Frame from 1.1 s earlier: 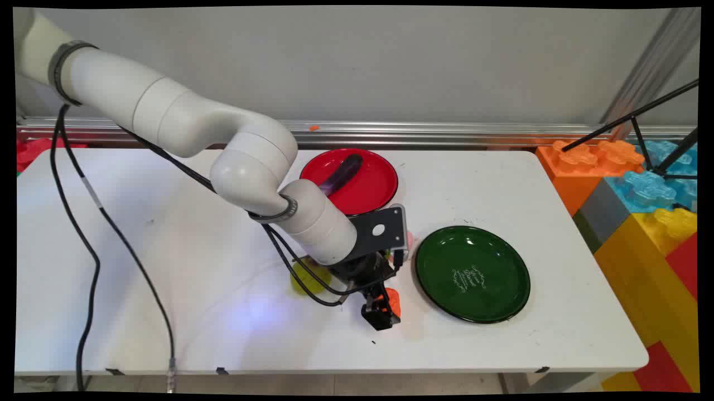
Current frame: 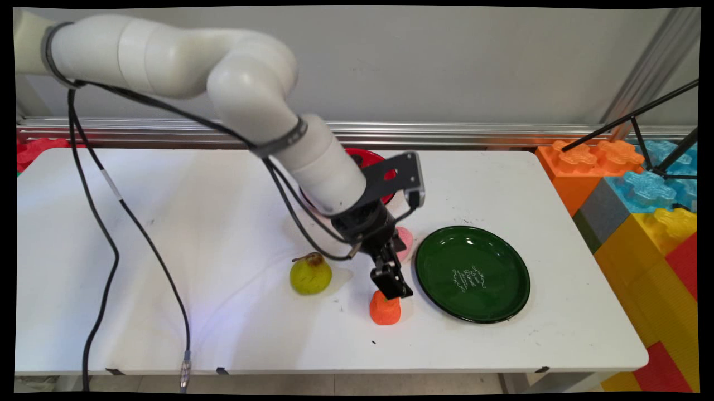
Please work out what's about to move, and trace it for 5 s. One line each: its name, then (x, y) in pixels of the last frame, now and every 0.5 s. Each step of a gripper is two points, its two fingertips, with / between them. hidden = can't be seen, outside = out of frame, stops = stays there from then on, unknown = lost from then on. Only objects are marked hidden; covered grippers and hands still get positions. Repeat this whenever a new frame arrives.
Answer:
black robot gripper: (398, 296)/(395, 267) (396, 280)/(391, 252) (382, 257)/(376, 232) (365, 230)/(356, 207) (355, 199)/(342, 178) (353, 173)/(337, 155) (352, 166)/(335, 150) (347, 168)/(331, 153) (343, 172)/(327, 157) (350, 178)/(334, 162) (354, 182)/(337, 167)

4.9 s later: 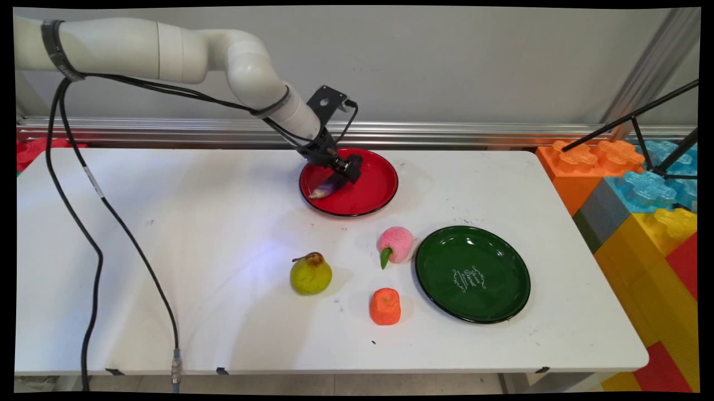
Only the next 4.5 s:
purple eggplant: (337, 178) (337, 178) (338, 177) (341, 169) (342, 161) (333, 174) (318, 197) (307, 225) (313, 236) (320, 241)
black robot gripper: (354, 182)/(337, 166) (355, 184)/(338, 168) (350, 178)/(341, 169) (352, 169)/(344, 161) (351, 163)/(344, 154) (338, 177)/(333, 167) (320, 202)/(318, 190) (306, 231)/(307, 218) (311, 243)/(312, 230) (318, 247)/(319, 234)

